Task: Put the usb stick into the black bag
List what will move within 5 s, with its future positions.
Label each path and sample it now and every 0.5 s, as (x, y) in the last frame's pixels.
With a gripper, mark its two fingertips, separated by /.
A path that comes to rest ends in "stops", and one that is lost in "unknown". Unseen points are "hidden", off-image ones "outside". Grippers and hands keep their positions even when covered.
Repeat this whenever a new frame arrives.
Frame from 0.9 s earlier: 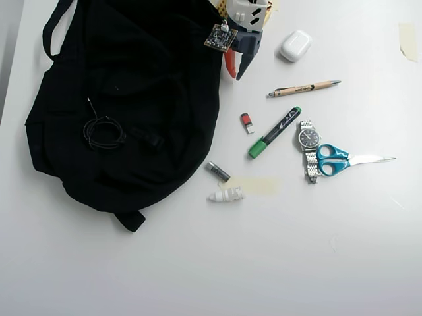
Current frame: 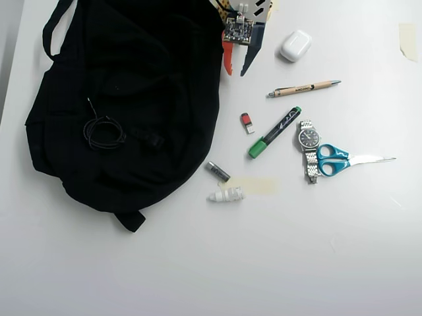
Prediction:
orange and dark blue gripper: (230, 75)/(241, 76) (233, 70)/(248, 70) (236, 73)/(253, 72) (248, 102)/(267, 97) (248, 113)/(268, 106) (245, 119)/(266, 111) (242, 125)/(264, 116) (238, 126)/(260, 118) (242, 126)/(259, 120) (247, 126)/(258, 122) (249, 126)/(257, 123)

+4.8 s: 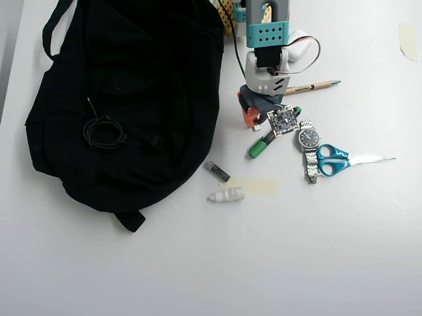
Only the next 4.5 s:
red USB stick: (254, 120) (252, 118) (195, 100) (162, 87) (138, 76) stops
orange and dark blue gripper: (250, 126)/(258, 124) (248, 124)/(256, 122) (188, 106)/(197, 108) (202, 89)/(209, 91) (237, 73)/(241, 74) (239, 78)/(243, 79) stops

